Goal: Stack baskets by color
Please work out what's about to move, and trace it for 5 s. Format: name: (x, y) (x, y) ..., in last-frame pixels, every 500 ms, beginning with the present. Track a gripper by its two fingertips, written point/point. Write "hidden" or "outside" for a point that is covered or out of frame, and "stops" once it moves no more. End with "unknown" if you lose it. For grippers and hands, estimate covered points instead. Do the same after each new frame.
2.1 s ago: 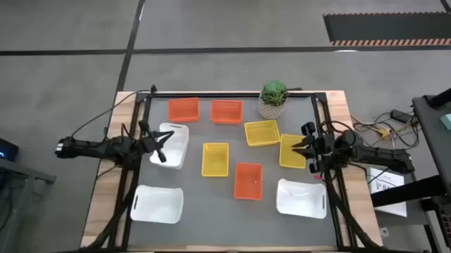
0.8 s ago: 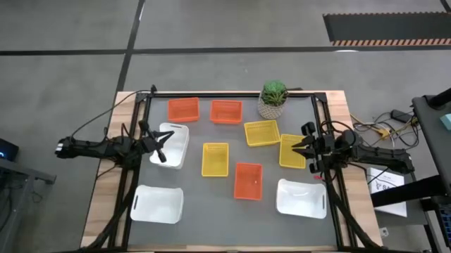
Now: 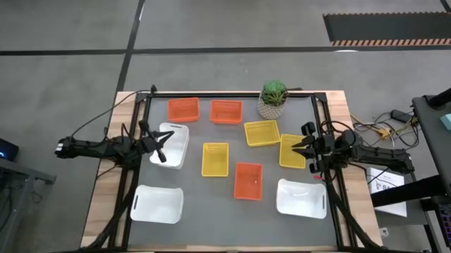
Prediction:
robot's left gripper: (175, 133)/(175, 133) (174, 132)/(174, 132) (176, 139)/(176, 139) (162, 139)/(162, 139) (171, 135)/(171, 135) (206, 142)/(206, 143) (218, 159)/(218, 159) (221, 163)/(221, 163) (224, 162)/(224, 162) (235, 164)/(238, 166) (250, 187)/(249, 194)
robot's right gripper: (288, 150)/(287, 149) (288, 150)/(287, 149) (287, 150)/(287, 149) (287, 147)/(286, 146) (292, 138)/(292, 136) (298, 134)/(298, 133) (299, 136)/(298, 134) stops

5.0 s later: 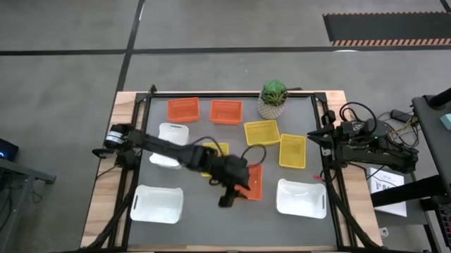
yellow plastic basket: (215, 160) (215, 160) (215, 160) (215, 160) (215, 160) (215, 160) (215, 160) (219, 157) (235, 148) (249, 140) (259, 130)
orange plastic basket: (248, 181) (248, 181) (248, 181) (248, 181) (248, 181) (248, 181) (248, 181) (248, 181) (261, 198) stops
robot's left gripper: (250, 187)/(249, 194) (262, 177)/(263, 183) (262, 180)/(262, 188) (245, 174)/(246, 181) (230, 174)/(230, 181) (222, 175)/(222, 182) (219, 171)/(219, 176) (216, 175)/(216, 175) (220, 163)/(220, 163) (235, 149)/(235, 149) (246, 139)/(246, 139)
robot's right gripper: (300, 138)/(299, 136) (300, 139)/(300, 138) (293, 144)/(293, 142) (282, 148)/(281, 146) stops

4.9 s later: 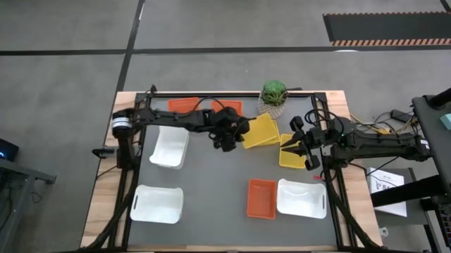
robot's left gripper: (243, 140)/(243, 140) (248, 137)/(248, 137) (249, 134)/(247, 136) (256, 118)/(255, 120) (251, 126)/(251, 126) (250, 123)/(250, 123) (248, 123)/(248, 123) (248, 144)/(248, 144) (228, 167)/(228, 167) (219, 153)/(219, 153) (205, 145)/(205, 145)
robot's right gripper: (281, 149)/(281, 147) (281, 149)/(281, 147) (281, 149)/(281, 147) (281, 149)/(281, 147) (281, 149)/(281, 147) (281, 149)/(281, 147) (281, 149)/(280, 147) (281, 149)/(280, 147) (271, 148)/(271, 146) (259, 160)/(259, 159) (268, 170)/(269, 168)

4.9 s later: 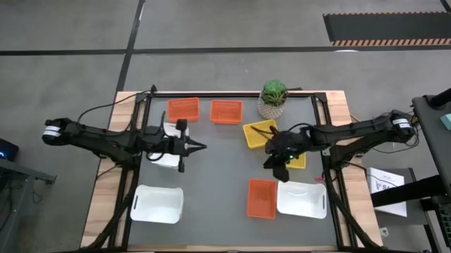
orange plastic basket: (261, 199) (261, 199) (261, 199) (261, 199) (246, 191) (227, 149) (220, 98) (216, 99) (220, 105) stops
robot's left gripper: (206, 146)/(206, 146) (205, 146)/(205, 146) (205, 146)/(205, 146) (205, 138)/(205, 138) (198, 122)/(198, 122) (192, 114)/(192, 114) (181, 109)/(181, 109) stops
robot's right gripper: (263, 168)/(263, 166) (266, 179)/(266, 174) (259, 186)/(259, 178) (259, 185)/(259, 182) (253, 178)/(253, 178) (238, 144)/(238, 144) (235, 89)/(235, 89) (231, 97)/(231, 97) (232, 100)/(232, 100) (236, 101)/(236, 101) (236, 97)/(236, 97)

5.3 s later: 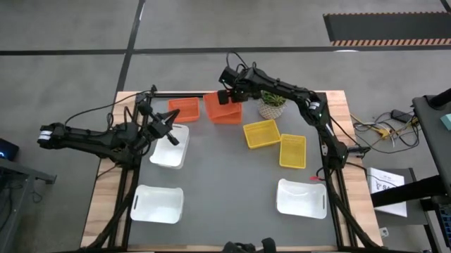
robot's left gripper: (179, 109)/(179, 109) (179, 109)/(179, 109) (179, 109)/(179, 109) (179, 109)/(179, 109) (185, 113)/(185, 113) (196, 125)/(196, 125) (206, 140)/(206, 140) (214, 144)/(214, 144) (219, 139)/(219, 139) stops
robot's right gripper: (236, 99)/(236, 99) (239, 100)/(239, 100) (236, 100)/(239, 99) (231, 95)/(236, 93) (210, 124)/(210, 123) (218, 158)/(218, 158) (231, 159)/(231, 159) (243, 154)/(243, 154) (256, 163)/(256, 163) (259, 167)/(259, 167) (260, 168)/(260, 168)

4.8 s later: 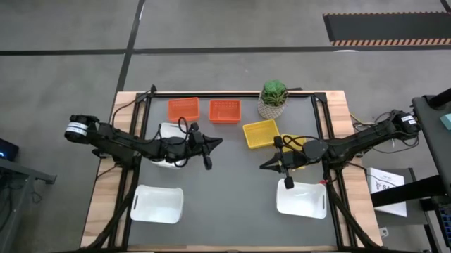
white plastic basket: (302, 199) (302, 199) (302, 199) (302, 199) (302, 199) (302, 199) (302, 199) (302, 199) (301, 199) (296, 198) (267, 193)
robot's left gripper: (222, 139)/(222, 139) (228, 152)/(228, 152) (209, 179)/(209, 179) (199, 211)/(199, 211) (169, 217)/(169, 217) (185, 207)/(185, 207) (233, 203)/(233, 203) (259, 208)/(259, 208) (259, 205)/(259, 205) (243, 204)/(243, 204) (230, 209)/(230, 209)
robot's right gripper: (260, 167)/(260, 167) (260, 167)/(260, 167) (261, 168)/(261, 167) (263, 167)/(263, 167) (263, 167)/(263, 167) (270, 186)/(270, 186) (288, 199)/(288, 199) (308, 219)/(308, 219) (314, 224)/(314, 215) (305, 217)/(305, 216) (276, 211)/(276, 211)

